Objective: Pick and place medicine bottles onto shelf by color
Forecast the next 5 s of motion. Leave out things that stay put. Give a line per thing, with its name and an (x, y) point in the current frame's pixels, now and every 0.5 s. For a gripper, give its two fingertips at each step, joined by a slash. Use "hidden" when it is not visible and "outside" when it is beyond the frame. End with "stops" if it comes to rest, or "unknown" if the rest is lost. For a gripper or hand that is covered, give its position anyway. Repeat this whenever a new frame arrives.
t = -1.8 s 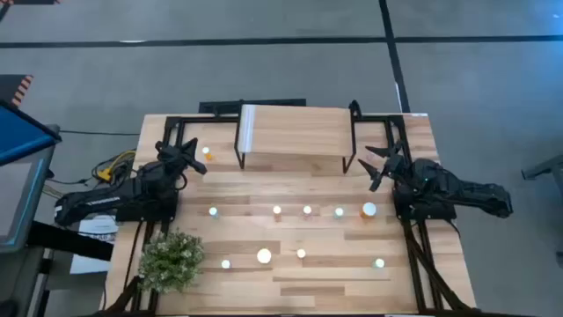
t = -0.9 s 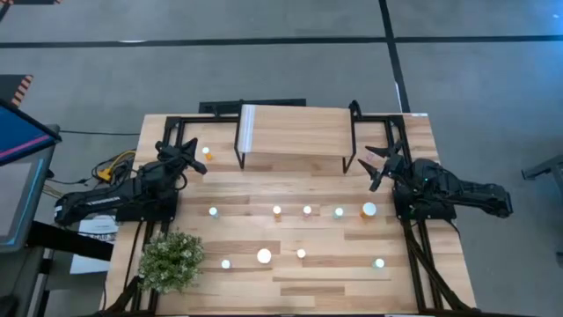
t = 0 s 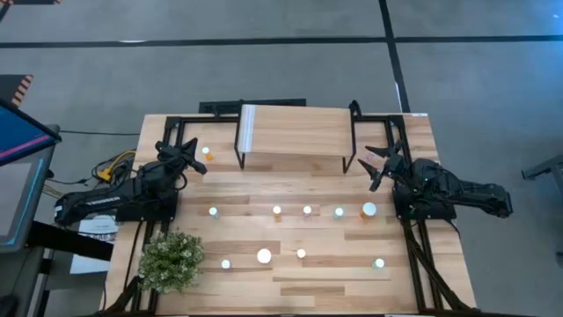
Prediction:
robot's left gripper: (197, 139)/(197, 139) (197, 139)/(197, 139) (197, 139)/(197, 139) (197, 139)/(197, 139) (197, 139)/(197, 139) (197, 139)/(197, 139) (199, 140)/(199, 140) (204, 142)/(204, 142) (202, 141)/(202, 141) (209, 146)/(209, 147) (216, 151)/(216, 151)

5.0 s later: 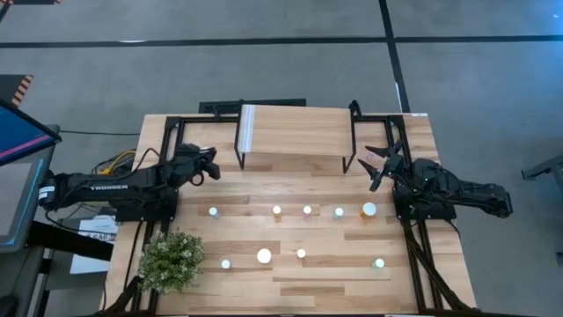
robot's left gripper: (216, 151)/(216, 151) (214, 148)/(220, 151) (204, 138)/(210, 141) (210, 148)/(217, 151) (203, 144)/(212, 146) (195, 148)/(209, 150) (202, 148)/(215, 152) (201, 150)/(214, 153) (204, 150)/(214, 152) (206, 150)/(212, 152) (205, 143)/(211, 144)

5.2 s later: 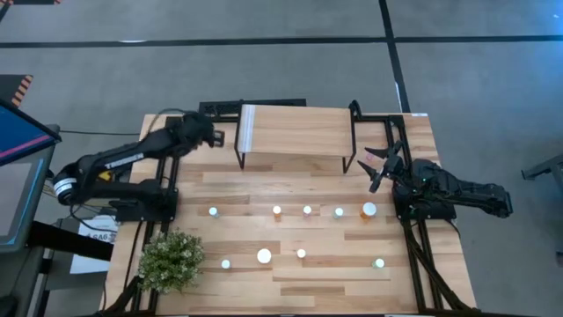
small orange medicine bottle: hidden (230, 98) (255, 101) hidden (256, 108) (256, 108) (256, 109) hidden hidden hidden (256, 109)
robot's left gripper: (203, 127)/(209, 128) (227, 94)/(233, 97) (252, 98)/(257, 101) (254, 107)/(258, 110) (254, 106)/(259, 109) (253, 106)/(258, 110) (251, 105)/(261, 111) (250, 95)/(260, 102) (248, 105)/(258, 115) (255, 157)/(264, 167) (258, 174)/(264, 185)

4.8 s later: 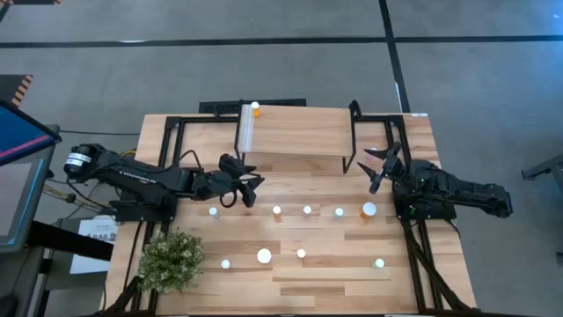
robot's left gripper: (257, 168)/(264, 178) (256, 178)/(262, 189) (264, 164)/(270, 174) (272, 155)/(277, 167) (277, 180)/(278, 194) (274, 183)/(277, 197) (273, 177)/(276, 190) stops
robot's right gripper: (357, 162)/(365, 149) (357, 162)/(365, 149) (357, 163)/(364, 150) (357, 163)/(364, 150) (358, 157)/(364, 149) (362, 151)/(367, 145) (363, 164)/(364, 153) (345, 183)/(348, 168) (346, 169)/(354, 158) (372, 153)/(384, 150) (375, 151)/(388, 150)

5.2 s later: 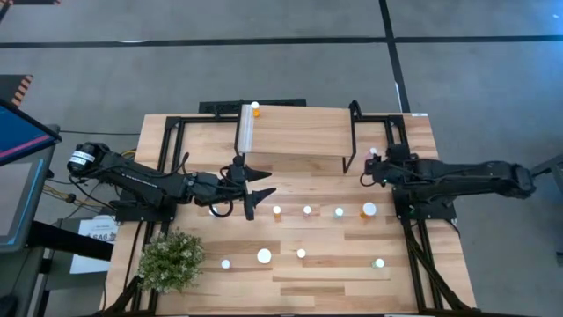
small pink medicine bottle: (371, 155) (371, 155) hidden hidden hidden hidden hidden (368, 119) (346, 117) (342, 116) (341, 117)
robot's right gripper: (373, 153)/(387, 151) (369, 155)/(382, 152) (365, 153)/(379, 150) (366, 152)/(379, 150) (367, 152)/(374, 151) (370, 152)/(376, 150) (376, 140)/(381, 139) (363, 117)/(368, 115) (340, 116)/(346, 113) stops

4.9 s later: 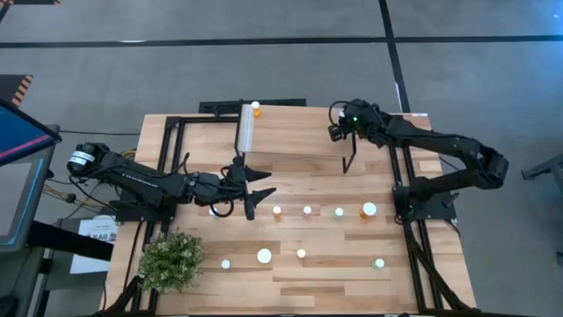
robot's left gripper: (272, 175)/(276, 188) (272, 175)/(276, 188) (272, 175)/(276, 188) (272, 175)/(276, 189) (272, 177)/(276, 190) (271, 177)/(276, 190) (271, 177)/(275, 190) (269, 183)/(273, 196) (271, 200)/(273, 213) (277, 204)/(280, 217) (276, 201)/(279, 215)
robot's right gripper: (339, 118)/(344, 115) (339, 117)/(344, 115) (333, 122)/(344, 117) (336, 122)/(347, 116) (355, 120)/(368, 114) (352, 158)/(360, 148) (339, 190)/(342, 175) (331, 198)/(333, 182) stops

